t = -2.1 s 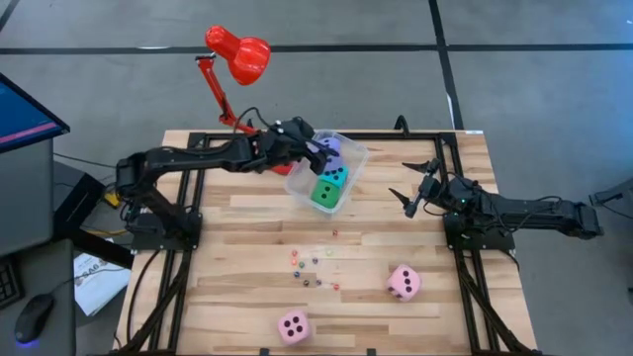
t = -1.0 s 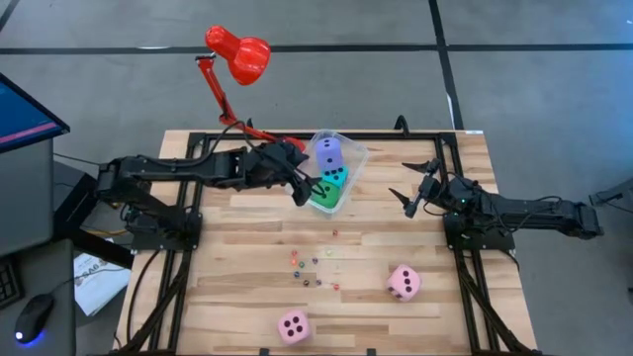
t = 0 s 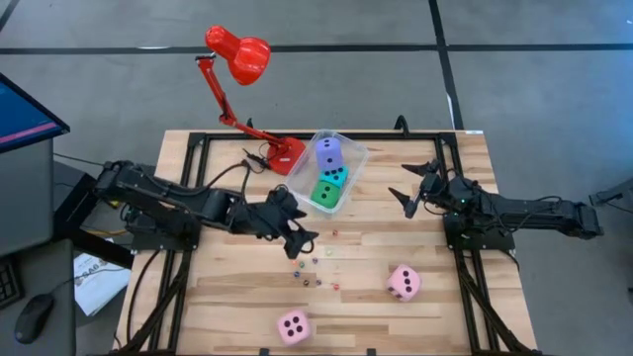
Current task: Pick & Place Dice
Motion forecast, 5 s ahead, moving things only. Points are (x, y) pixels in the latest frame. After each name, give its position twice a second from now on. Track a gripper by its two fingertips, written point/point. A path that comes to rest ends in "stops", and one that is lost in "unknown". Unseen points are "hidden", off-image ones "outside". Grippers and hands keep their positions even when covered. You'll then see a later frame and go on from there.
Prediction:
left gripper: (307, 215)/(318, 234) (300, 216)/(313, 236) (296, 218)/(309, 238) (300, 219)/(313, 239) (304, 220)/(317, 241) (307, 234)/(318, 256) (305, 236)/(315, 258) (297, 235)/(305, 262) (295, 231)/(303, 259) (291, 214)/(303, 237) (282, 206)/(291, 229)

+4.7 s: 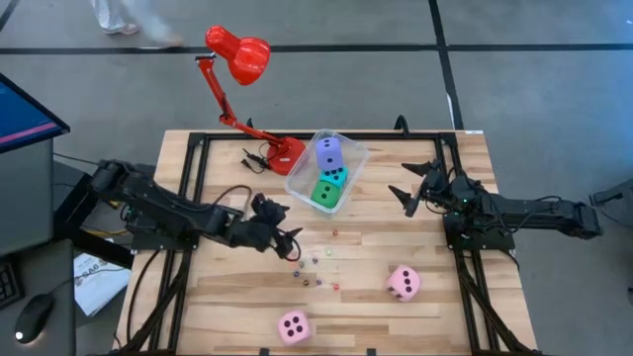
left gripper: (290, 208)/(303, 228) (277, 205)/(284, 229) (266, 203)/(268, 229) (263, 202)/(261, 229) (256, 203)/(253, 230) (250, 201)/(248, 228) stops

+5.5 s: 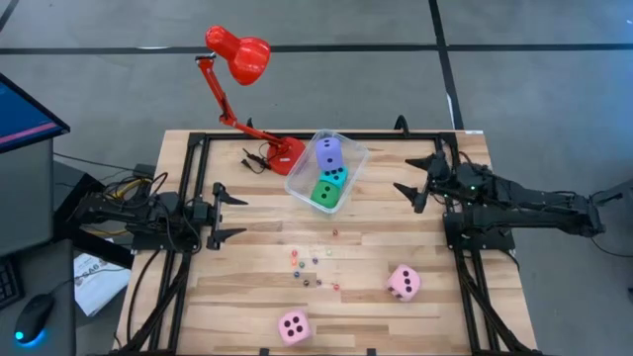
right gripper: (405, 160)/(393, 183) (400, 167)/(387, 188) (397, 174)/(384, 195) (384, 166)/(370, 185) (380, 166)/(368, 183) (379, 166)/(367, 182) (382, 169)/(369, 186) (395, 190)/(378, 205) (400, 219)/(385, 232) (409, 245)/(392, 257) (420, 271)/(401, 281)

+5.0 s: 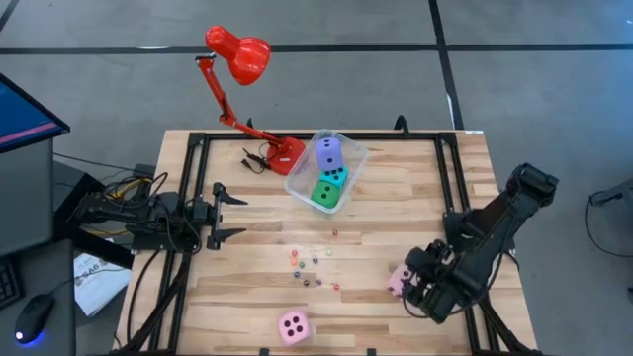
large pink die: (404, 283) (404, 282) (403, 282) (403, 282) (403, 282) (398, 280) (396, 278) (394, 279) (384, 278) (354, 227) (338, 191)
right gripper: (420, 271)/(401, 281) (419, 275)/(398, 289) (418, 276)/(396, 292) (416, 275)/(394, 293) (415, 275)/(393, 294) (411, 272)/(389, 291) (408, 269)/(386, 288) (405, 269)/(383, 287) (393, 267)/(373, 286) (363, 215)/(349, 241) (345, 178)/(332, 203)

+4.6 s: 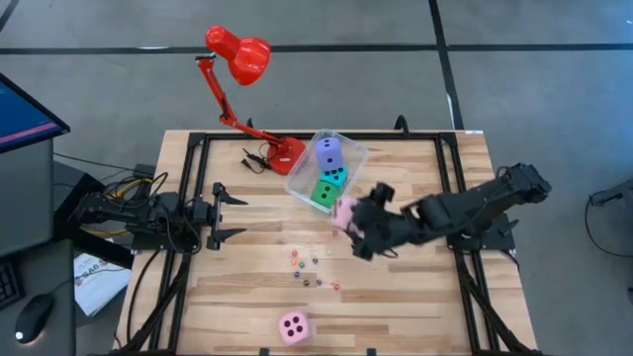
large pink die: (347, 215) (335, 185) (327, 168) (321, 169) (315, 171) (315, 170) (315, 168) (315, 167) (313, 167) (315, 167) (319, 167)
left gripper: (249, 204)/(247, 229) (250, 204)/(248, 230) (251, 204)/(249, 230) (251, 205)/(249, 230) (251, 205)/(249, 230) (251, 205)/(249, 230) (251, 205)/(249, 230) (243, 196)/(241, 222) (254, 188)/(256, 213) (275, 179)/(281, 202) (296, 175)/(300, 199)
right gripper: (356, 202)/(343, 229) (342, 173)/(329, 197) (332, 156)/(319, 178) (324, 156)/(314, 181) (315, 156)/(308, 185) (315, 155)/(308, 184) (310, 149)/(306, 182) (309, 146)/(306, 181) (308, 146)/(306, 180) (308, 147)/(308, 181) (308, 147)/(313, 182)

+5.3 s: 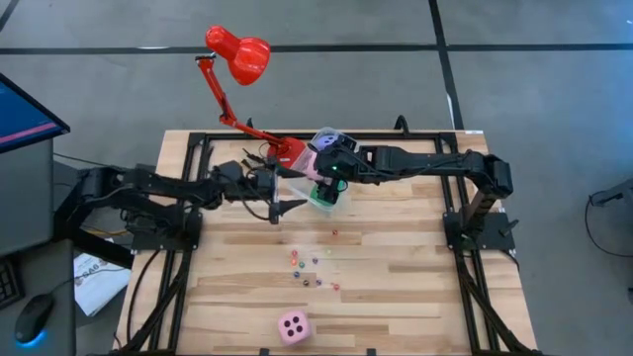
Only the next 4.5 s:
large pink die: (320, 166) (320, 169) (318, 170) (317, 170) (315, 171) (314, 172) (310, 176) (307, 179) stops
left gripper: (306, 175)/(308, 201) (316, 173)/(319, 197) (318, 172)/(321, 196) (317, 173)/(320, 197) (315, 174)/(318, 198) (314, 175)/(316, 199) (313, 174)/(315, 198) (312, 172)/(315, 196) (314, 168)/(318, 192) (316, 165)/(319, 188)
right gripper: (309, 145)/(315, 181) (309, 148)/(315, 184) (308, 148)/(314, 185) (308, 150)/(314, 186) (309, 152)/(314, 186) (310, 154)/(314, 187) (310, 160)/(312, 190) stops

